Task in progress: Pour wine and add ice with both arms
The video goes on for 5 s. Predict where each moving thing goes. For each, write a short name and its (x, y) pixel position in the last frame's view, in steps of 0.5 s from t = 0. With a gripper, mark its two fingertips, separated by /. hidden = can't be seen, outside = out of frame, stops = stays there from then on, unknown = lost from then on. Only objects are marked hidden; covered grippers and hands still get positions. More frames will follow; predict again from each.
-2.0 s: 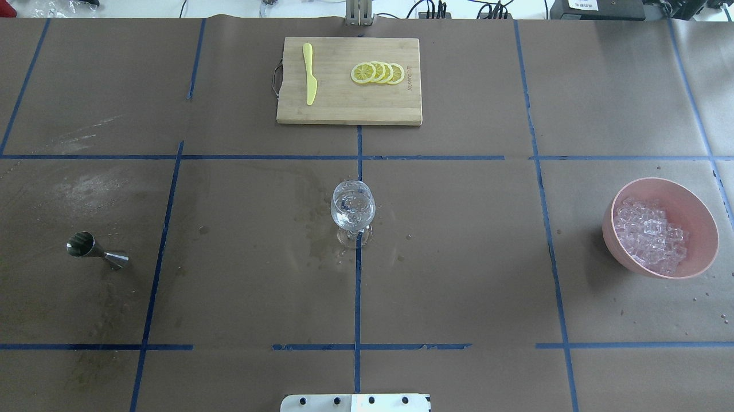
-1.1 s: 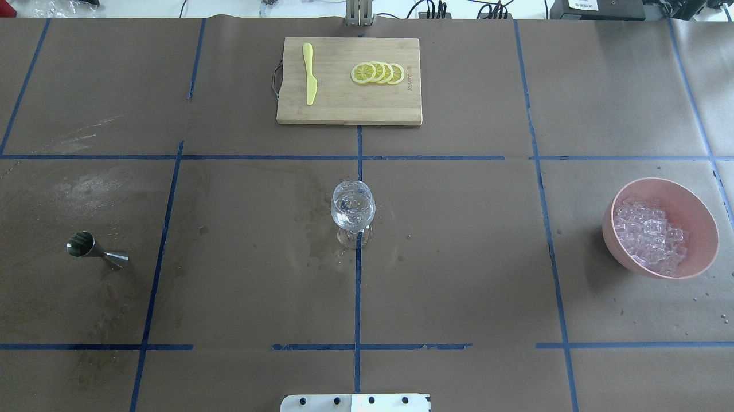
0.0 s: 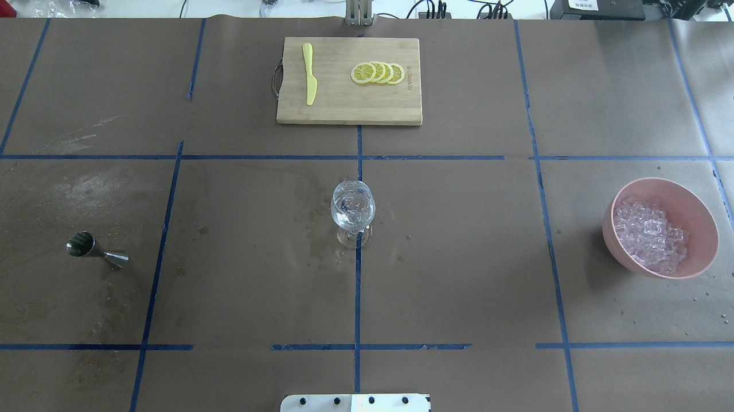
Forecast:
robot's left gripper: outside outside/(5, 176) outside/(36, 243) (40, 299)/(83, 300) (62, 302)/(105, 299) (64, 280)/(108, 274) (73, 263)/(119, 260) (69, 249)/(113, 247) (85, 247)/(125, 246) (94, 243)/(118, 243) (95, 241)/(118, 240)

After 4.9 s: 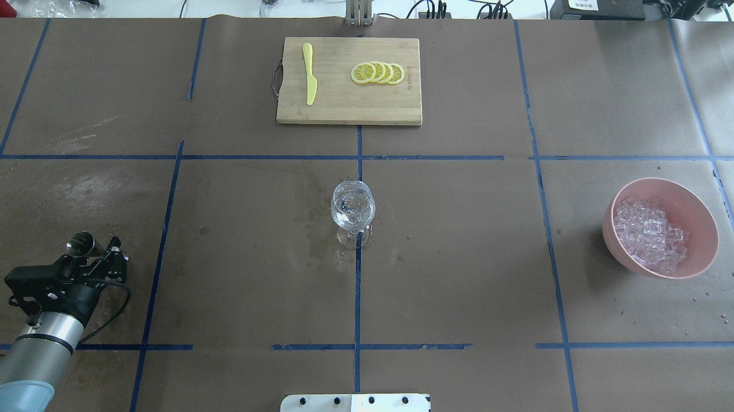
steel jigger: (95, 250) (95, 250) (95, 245) (124, 230) (191, 207) (232, 195) (258, 189) (285, 183) (301, 183) (310, 186) (309, 187)
robot's left gripper: (95, 241)/(118, 240) (98, 241)/(114, 241) (101, 238)/(111, 237) (137, 222)/(148, 224) (210, 204)/(221, 207) (254, 162)/(267, 167) (279, 165)/(290, 171) (293, 178)/(302, 187) (300, 182)/(306, 192) (309, 182)/(313, 193) (306, 181)/(307, 193)

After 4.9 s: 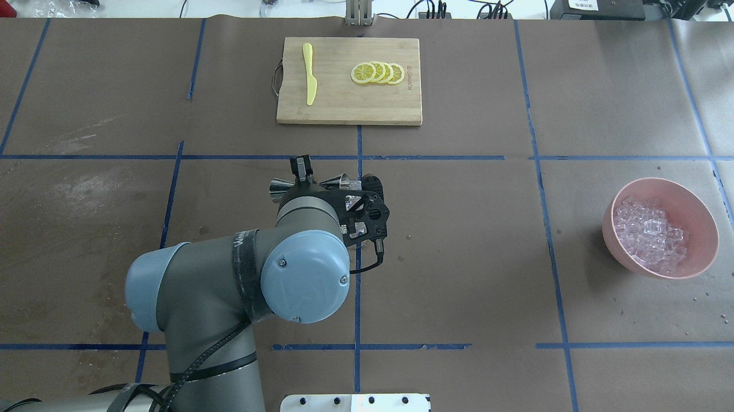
steel jigger: (310, 187) (307, 186) (311, 183) (299, 167) (269, 153) (220, 150) (169, 168) (96, 190) (26, 207) (26, 214) (67, 233)
robot's left gripper: (307, 181)/(309, 193) (305, 181)/(304, 193) (312, 178)/(310, 190) (314, 170)/(312, 182) (266, 141)/(268, 154) (219, 150)/(225, 162) (171, 167)/(180, 177) (100, 189)/(110, 198) (40, 201)/(51, 207) (45, 208)/(56, 211) (85, 228)/(94, 229)

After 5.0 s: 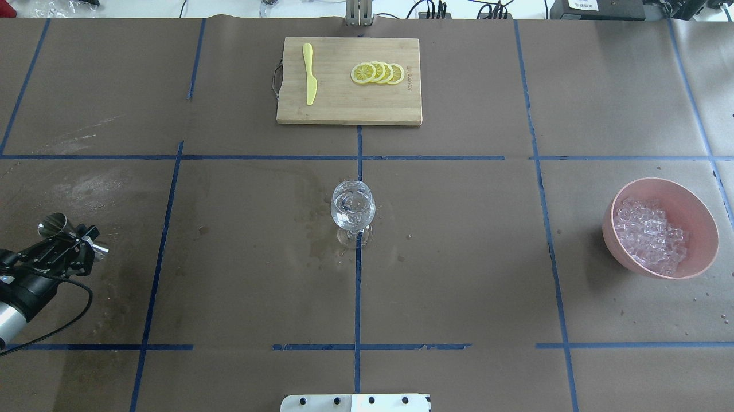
steel jigger: (70, 235) (79, 240) (86, 245) (90, 251) stops
robot's left gripper: (88, 228)/(97, 229) (96, 229)/(106, 231) (102, 236)/(112, 239) (105, 244)/(114, 246) (99, 245)/(121, 250) (94, 246)/(124, 253) (85, 254)/(121, 266) (80, 263)/(118, 278) (50, 276)/(89, 296) outside/(37, 300) outside/(0, 286)

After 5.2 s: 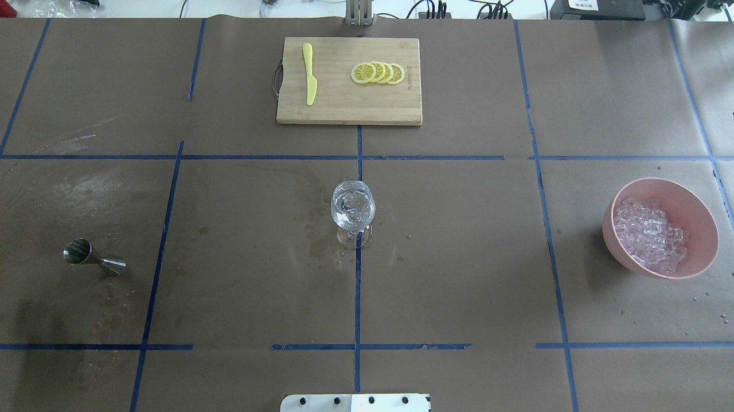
robot's right gripper: outside outside outside outside outside outside (693, 154)/outside (673, 170)/(716, 163) (665, 185)/(708, 180) (643, 206)/(688, 205) (635, 219)/(676, 220)

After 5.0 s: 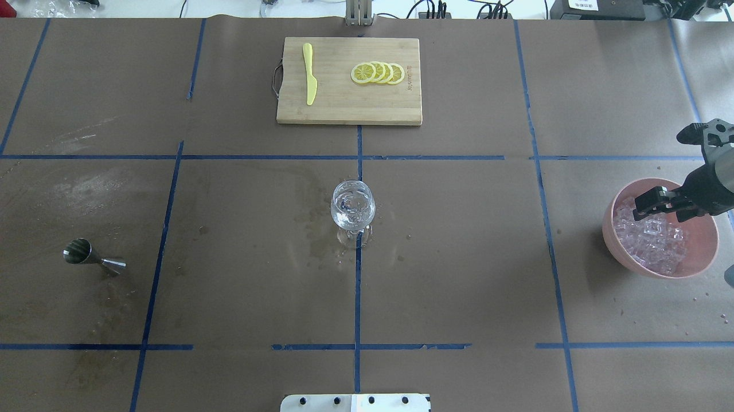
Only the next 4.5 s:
clear ice cube: (651, 227) (651, 227) (636, 215) (593, 185) (531, 173) (445, 185) (360, 196) (341, 201) (347, 204) (352, 207)
robot's right gripper: (635, 220)/(676, 221) (638, 224)/(673, 226) (644, 225)/(655, 225) (619, 193)/(631, 194) (495, 159)/(506, 165) (361, 189)/(372, 197) (328, 194)/(340, 202) (332, 187)/(343, 196) (331, 171)/(367, 200) (439, 131)/(482, 161)

